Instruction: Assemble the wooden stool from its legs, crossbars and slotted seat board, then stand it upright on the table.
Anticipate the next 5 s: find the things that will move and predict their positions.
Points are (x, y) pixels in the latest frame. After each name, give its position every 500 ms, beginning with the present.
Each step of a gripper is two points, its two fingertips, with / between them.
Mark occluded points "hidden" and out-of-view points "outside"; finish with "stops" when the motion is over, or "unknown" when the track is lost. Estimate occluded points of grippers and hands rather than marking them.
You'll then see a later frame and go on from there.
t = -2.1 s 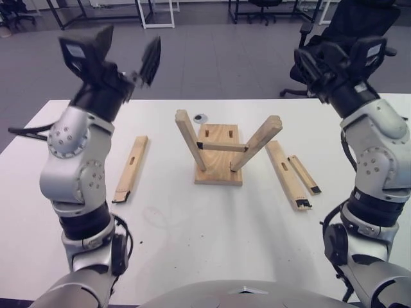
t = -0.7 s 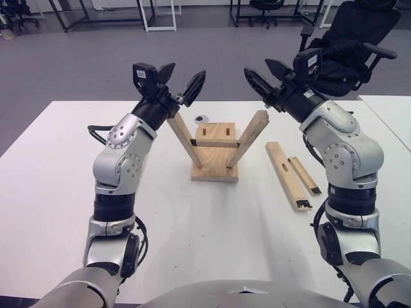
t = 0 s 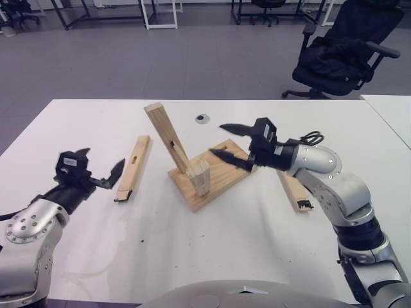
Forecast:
slotted seat board with two fitted legs: (203, 167) (208, 163) (209, 162) (218, 162) (227, 162) stops
short wooden crossbar: hidden (304, 175) (304, 175) (304, 175) (304, 175) (306, 160) (294, 88) (212, 57) (187, 91) (119, 130) (110, 148)
left gripper: (90, 148)/(125, 158) (153, 161)/(174, 183) (156, 145)/(174, 168) (159, 153)/(178, 174) (168, 166)/(187, 187) (176, 161)/(195, 178) (165, 102)/(183, 97) (188, 56)/(196, 50) (166, 70)/(174, 66) (105, 116)/(110, 113) (96, 136)/(101, 134)
right gripper: (209, 150)/(219, 126) (254, 161)/(260, 143) (258, 159)/(264, 141) (276, 153)/(288, 139) (296, 155)/(312, 147) (303, 166)/(313, 162) (293, 102)/(305, 95) (219, 80)/(231, 63) (214, 108)/(225, 90) (230, 143)/(242, 124) (247, 157)/(259, 144)

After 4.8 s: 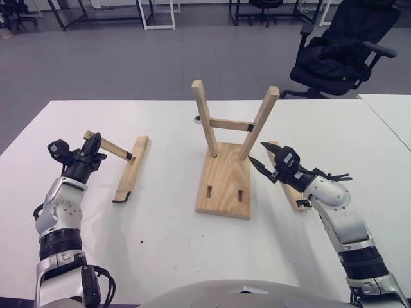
slotted seat board with two fitted legs: (229, 162) (229, 162) (229, 162) (229, 162) (229, 162) (229, 162) (229, 162) (229, 162) (229, 162) (234, 160) (238, 158)
wooden leg with slot: (132, 169) (132, 169) (126, 172) (124, 173) (124, 173) (123, 169) (130, 147) (174, 77) (218, 96) (246, 116) (274, 137)
short wooden crossbar: (109, 146) (113, 150) (113, 148) (114, 150) (114, 150) (111, 149) (111, 128) (132, 55) (185, 78) (214, 106) (243, 133)
left gripper: (94, 135)/(100, 132) (98, 138)/(103, 136) (102, 135)/(109, 134) (105, 137)/(113, 136) (108, 163)/(121, 163) (108, 175)/(124, 175) (114, 164)/(132, 166) (145, 103)/(168, 114) (180, 118)/(200, 133) (186, 140)/(206, 155) (192, 161)/(212, 178)
right gripper: (248, 156)/(260, 142) (245, 160)/(257, 146) (243, 161)/(254, 147) (240, 164)/(251, 150) (240, 162)/(251, 148) (243, 161)/(254, 147) (244, 137)/(256, 127) (236, 45)/(251, 44) (236, 48)/(248, 49) (261, 73)/(273, 75) (286, 97)/(299, 100)

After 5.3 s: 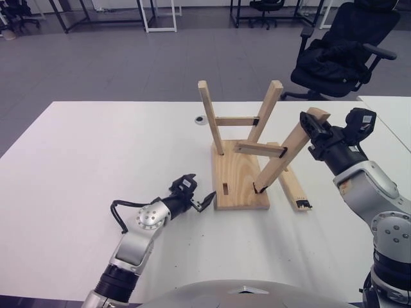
slotted seat board with two fitted legs: (240, 157) (238, 157) (247, 155) (248, 153) (241, 153) stops
wooden leg with slot: (291, 149) (298, 158) (297, 152) (294, 148) (289, 148) (285, 146) (287, 148) stops
wooden leg with slot: (288, 175) (288, 175) (288, 175) (287, 175) (286, 175) (286, 175) (286, 175) (287, 175) (287, 175) (266, 128) (240, 71)
short wooden crossbar: (260, 150) (270, 150) (265, 153) (260, 157) (255, 159) (252, 157) (253, 159) stops
left gripper: (196, 175)/(216, 191) (168, 142)/(195, 148) (162, 133)/(191, 138) (159, 128)/(189, 134) (160, 130)/(191, 137) (161, 130)/(192, 137) (163, 126)/(193, 134) (162, 120)/(192, 128) (162, 118)/(192, 127) (159, 82)/(185, 88) (156, 36)/(176, 39)
right gripper: (301, 112)/(314, 116) (317, 124)/(329, 127) (305, 118)/(321, 121) (295, 117)/(313, 119) (289, 119)/(307, 120) (286, 107)/(305, 107) (295, 62)/(318, 54) (282, 149)/(307, 145) (281, 180)/(300, 176) (266, 142)/(283, 129) (246, 92)/(263, 67)

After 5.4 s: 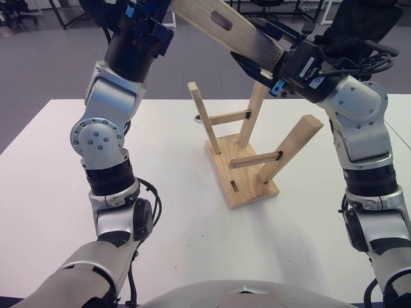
slotted seat board with two fitted legs: (238, 153) (238, 153) (231, 152) (221, 151) (220, 151) (218, 151) (218, 150) (219, 148) (220, 145) (221, 143) (222, 142)
wooden leg with slot: (288, 149) (288, 149) (276, 153) (256, 159) (254, 159) (250, 159) (250, 158) (252, 154) (253, 150) stops
wooden leg with slot: (220, 24) (186, 66) (174, 138) (165, 160) (171, 158) (180, 153) (182, 153) (185, 150) (187, 147) (190, 145) (192, 145)
short wooden crossbar: (255, 160) (255, 160) (241, 161) (219, 162) (217, 161) (214, 160) (215, 159) (217, 156) (218, 153) stops
left gripper: (154, 0)/(168, 0) (143, 37)/(155, 36) (155, 111)/(165, 106) (142, 137)/(151, 132) (149, 132)/(161, 128) (162, 124)/(177, 122) (166, 125)/(180, 123) (169, 122)/(182, 120) (172, 119)/(185, 117) (175, 117)/(188, 115) (178, 117)/(192, 115)
right gripper: (231, 52)/(248, 18) (261, 99)/(282, 57) (276, 164)/(289, 137) (247, 189)/(259, 166) (252, 181)/(266, 160) (262, 166)/(280, 146) (260, 150)/(282, 131) (240, 145)/(259, 122) (220, 139)/(236, 114) (208, 136)/(221, 109) (207, 136)/(221, 109)

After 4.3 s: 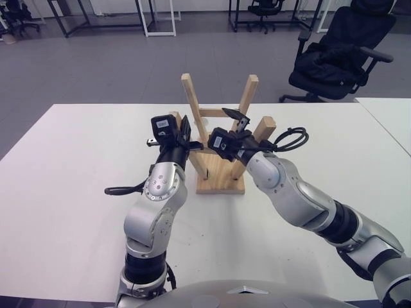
slotted seat board with two fitted legs: (220, 144) (221, 143) (222, 142) (222, 142) (222, 142) (222, 146) (222, 157) (225, 170) (229, 179) stops
wooden leg with slot: (254, 148) (255, 148) (256, 149) (257, 149) (258, 148) (250, 153) (230, 171) (194, 184) (162, 187) stops
wooden leg with slot: (189, 146) (191, 145) (193, 145) (192, 145) (192, 143) (187, 143) (174, 146) (169, 144) (175, 138) stops
short wooden crossbar: (220, 151) (221, 151) (222, 151) (222, 152) (223, 151) (217, 154) (201, 163) (183, 167) (174, 164) stops
left gripper: (173, 117)/(186, 115) (177, 117)/(190, 115) (177, 108)/(193, 105) (174, 77)/(199, 77) (180, 62)/(207, 72) (165, 80)/(193, 89) (140, 152)/(167, 157) (132, 189)/(156, 197) (145, 186)/(165, 200) (132, 156)/(154, 167) (155, 86)/(176, 91)
right gripper: (208, 136)/(222, 108) (207, 136)/(221, 109) (207, 131)/(222, 104) (226, 108)/(245, 86) (257, 98)/(279, 87) (264, 104)/(286, 93) (275, 105)/(295, 88) (269, 129)/(283, 106) (256, 179)/(266, 155) (267, 196)/(284, 176) (267, 188)/(281, 165)

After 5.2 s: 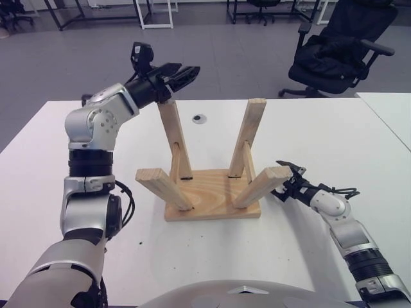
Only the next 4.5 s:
slotted seat board with two fitted legs: (230, 179) (232, 182) (232, 182) (232, 182) (232, 181) (232, 185) (230, 188) (231, 190) (230, 173) (228, 125)
wooden leg with slot: (164, 188) (166, 193) (166, 192) (166, 191) (166, 188) (177, 166) (180, 151) (179, 154) (175, 138) hidden
wooden leg with slot: (175, 138) (175, 142) (176, 142) (177, 142) (176, 140) (183, 162) (186, 178) (186, 180) (187, 169) (175, 149)
short wooden crossbar: (175, 165) (176, 169) (177, 169) (177, 168) (176, 166) (183, 166) (184, 167) (184, 169) (182, 155) hidden
left gripper: (182, 64)/(200, 67) (171, 37)/(192, 38) (157, 129)/(178, 137) (146, 201)/(167, 213) (147, 196)/(167, 206) (143, 193)/(163, 205) (129, 197)/(146, 215) (150, 199)/(162, 223) (165, 184)/(175, 202) (150, 118)/(156, 117)
right gripper: (265, 186)/(276, 161) (263, 184)/(273, 160) (266, 200)/(279, 177) (267, 212)/(281, 191) (262, 210)/(275, 190) (273, 209)/(283, 184) (282, 205)/(291, 178) (272, 209)/(279, 186) (266, 193)/(274, 173) (296, 135)/(301, 129)

